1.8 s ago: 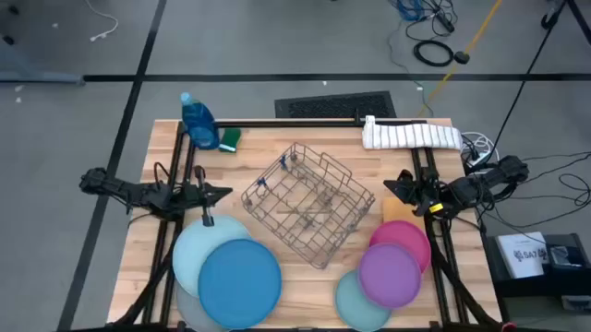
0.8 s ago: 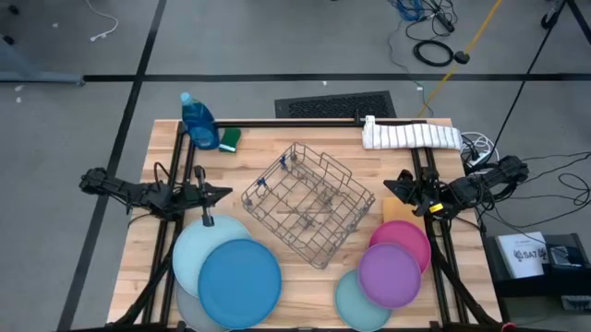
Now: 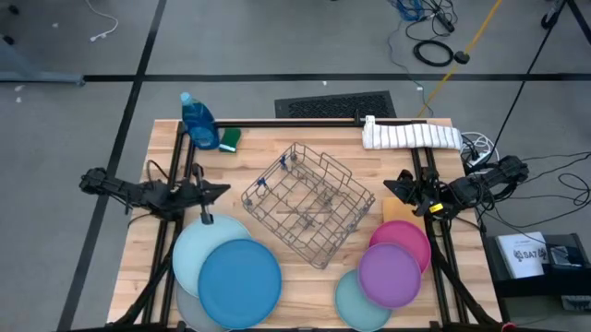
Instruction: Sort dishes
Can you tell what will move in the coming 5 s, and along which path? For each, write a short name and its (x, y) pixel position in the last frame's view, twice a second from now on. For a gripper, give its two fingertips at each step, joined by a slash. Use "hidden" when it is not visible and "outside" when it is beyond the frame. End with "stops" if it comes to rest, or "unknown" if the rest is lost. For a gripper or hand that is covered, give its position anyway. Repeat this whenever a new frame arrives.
robot's left gripper: (230, 188)/(231, 188) (205, 188)/(205, 188) (206, 201)/(206, 201) (232, 237)/(227, 245) (224, 250)/(223, 259) (225, 245)/(226, 255) (228, 244)/(229, 254) (224, 235)/(225, 245) (229, 236)/(231, 246) (231, 238)/(232, 248) (231, 240)/(232, 242)
robot's right gripper: (384, 183)/(384, 182) (384, 183)/(384, 183) (384, 183)/(384, 183) (384, 183)/(384, 183) (384, 182)/(384, 182) (392, 177)/(391, 176) (407, 175)/(406, 175) (389, 187)/(389, 186) stops

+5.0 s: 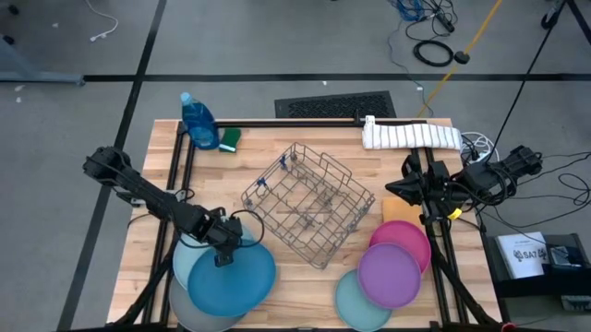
robot's right gripper: (385, 188)/(385, 188) (385, 188)/(385, 188) (378, 193)/(378, 193) (377, 193)/(377, 193) (374, 196)/(374, 196) (355, 229)/(355, 229) (316, 258)/(315, 258) (288, 269)/(287, 267) (285, 289)/(275, 281) (280, 288)/(270, 282) (274, 288)/(268, 284)

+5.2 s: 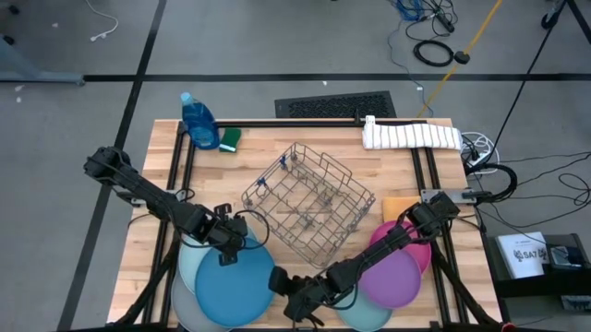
dark blue plate: (235, 281) (232, 280) (223, 279) (224, 240) (260, 185) (300, 166) (298, 178) (296, 191) (291, 187) (282, 158) (284, 160)
robot's left gripper: (239, 237)/(239, 237) (240, 239)/(240, 239) (247, 228)/(247, 231) (242, 199)/(241, 203) (218, 175)/(217, 180) (236, 178)/(236, 183) (259, 182)/(258, 204) (273, 197)/(272, 202) (270, 189)/(270, 190) (268, 167)/(268, 167) (275, 167)/(275, 168)
robot's right gripper: (272, 287)/(270, 285) (271, 287)/(270, 287) (266, 283)/(266, 283) (265, 255)/(264, 255) (299, 215)/(299, 215) (337, 208)/(337, 207) (340, 217)/(340, 216) (339, 217)/(338, 216) (342, 199)/(338, 184) (355, 182)/(354, 164) (358, 187)/(357, 168)

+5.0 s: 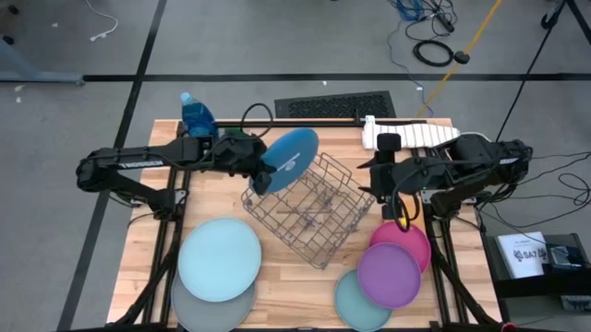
dark blue plate: (284, 160) (279, 156) (274, 153) (275, 154) (276, 156) (276, 156) (274, 155) (268, 155) stops
robot's left gripper: (275, 167)/(275, 168) (270, 163)/(270, 163) (268, 159)/(269, 160) (267, 160)/(268, 161) (269, 165)/(272, 168) (264, 165)/(270, 172) (254, 155)/(261, 162) (248, 141)/(254, 149) (229, 206)/(229, 215) (235, 251)/(235, 260) (230, 290)/(230, 299)

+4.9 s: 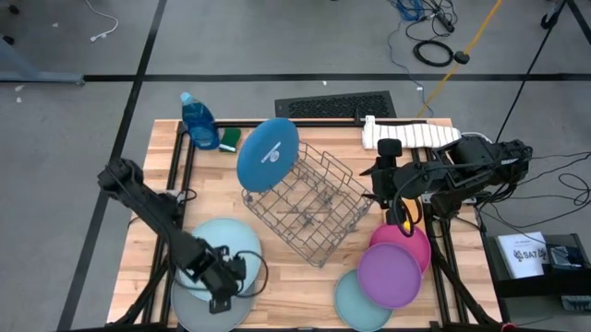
light blue plate: (220, 259) (220, 259) (220, 258) (217, 258) (215, 257) (216, 253) (218, 248) (219, 243) stops
robot's left gripper: (230, 284)/(230, 293) (234, 298)/(234, 308) (232, 292)/(233, 301) (229, 293)/(231, 302) (225, 291)/(227, 299) (227, 295)/(227, 296) (233, 276)/(234, 277) (231, 276)/(232, 281) (229, 271)/(232, 289) (222, 260)/(227, 276) (221, 262)/(224, 271)

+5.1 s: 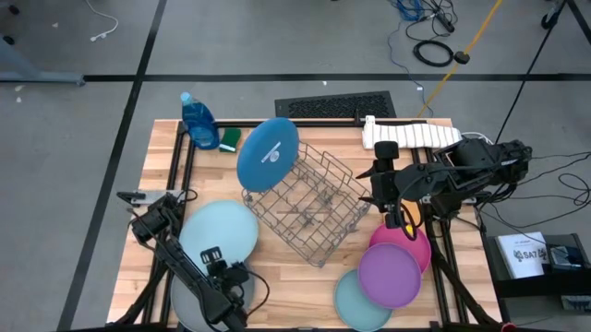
light blue plate: (218, 238) (224, 239) (230, 225) (243, 162) (262, 148) (277, 152) (292, 156) (296, 155) (293, 153) (290, 152) (289, 151)
robot's left gripper: (220, 263)/(221, 267) (221, 267)/(221, 267) (214, 251)/(215, 251) (217, 183)/(217, 183) (245, 179)/(245, 179) (276, 183)/(276, 183) (276, 175)/(276, 175) (276, 171)/(276, 172) (276, 164)/(276, 164) stops

